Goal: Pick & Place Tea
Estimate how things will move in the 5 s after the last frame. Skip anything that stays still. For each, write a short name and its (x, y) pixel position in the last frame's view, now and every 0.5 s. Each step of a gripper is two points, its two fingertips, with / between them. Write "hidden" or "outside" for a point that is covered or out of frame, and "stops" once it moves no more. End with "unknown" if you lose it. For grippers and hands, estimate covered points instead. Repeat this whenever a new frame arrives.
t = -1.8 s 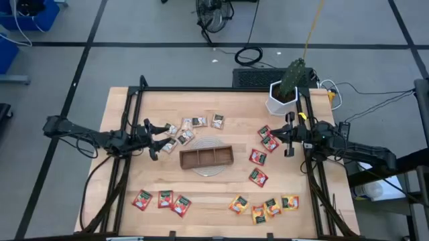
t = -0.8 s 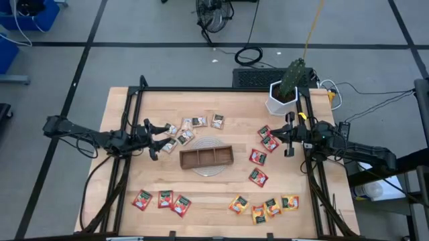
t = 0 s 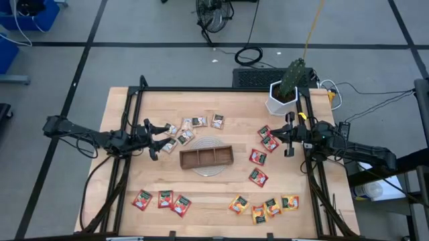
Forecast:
robot's right gripper: (267, 134)/(267, 134) (267, 134)/(267, 134) (267, 134)/(267, 134) (267, 134)/(267, 134) (267, 134)/(267, 134) (267, 134)/(267, 134) (269, 132)/(269, 132) (269, 133)/(269, 133) (264, 130)/(266, 124) (265, 145)/(272, 139) (265, 148)/(273, 142)

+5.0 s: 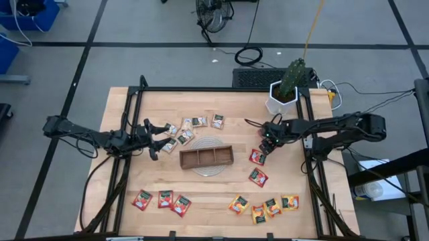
red tea bag: (265, 133) (265, 133) (265, 133) (265, 131) (265, 131) hidden hidden (263, 132) (259, 134) (251, 143) (228, 148)
red tea bag: (269, 143) (269, 143) hidden hidden (271, 149) (271, 149) (271, 149) (270, 149) (271, 149) (276, 151) hidden
robot's right gripper: (265, 148)/(273, 142) (272, 149)/(279, 145) (274, 150)/(274, 149) (259, 145)/(259, 145) (250, 153)/(253, 148) (258, 134)/(264, 126) (263, 140)/(270, 131) (267, 144)/(274, 137) (269, 142)/(270, 141) (251, 138)/(251, 137) (225, 152)/(225, 151)

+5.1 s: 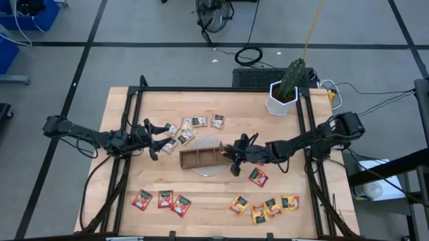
robot's right gripper: (222, 153)/(223, 152) (219, 153)/(219, 152) (216, 156)/(218, 151) (216, 154)/(217, 145) (228, 150)/(227, 141) (224, 165)/(221, 156) (226, 156)/(224, 149) (227, 153)/(224, 145) (224, 145)/(221, 139) (212, 138)/(211, 131) (227, 152)/(224, 146)

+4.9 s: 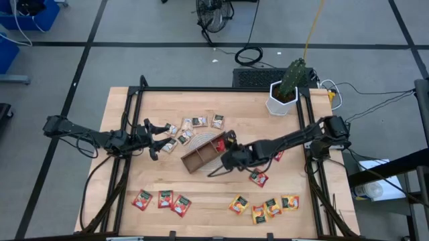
robot's right gripper: (227, 149)/(224, 143) (227, 143)/(225, 137) (223, 145)/(222, 142) (222, 142)/(222, 142) (220, 138)/(220, 138) (220, 139)/(220, 139) (214, 138)/(214, 138) (212, 139)/(211, 134) (209, 133)/(209, 127) (223, 119)/(225, 114) (220, 124)/(220, 124)

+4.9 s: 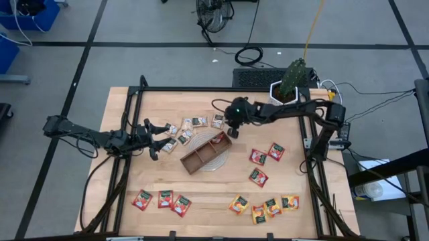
red tea bag: (218, 140) (218, 140) (218, 144) (218, 148) stops
red tea bag: (276, 151) (276, 151) (276, 151) (276, 151) (276, 151) (276, 151) hidden hidden hidden (254, 141) (218, 150)
robot's right gripper: (223, 122)/(224, 120) (219, 126)/(219, 126) (219, 133)/(219, 133) (221, 140)/(221, 140) (235, 139)/(235, 139) (273, 151)/(277, 146) (270, 160)/(278, 152) (281, 158)/(286, 154) (275, 155)/(276, 154) (235, 144)/(236, 144) (218, 150)/(218, 149)

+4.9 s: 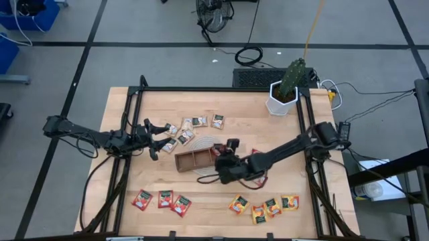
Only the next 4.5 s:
robot's right gripper: (218, 151)/(218, 150) (217, 151)/(218, 150) (216, 156)/(217, 152) (217, 155)/(218, 146) (220, 147)/(220, 139) (218, 153)/(217, 146) stops

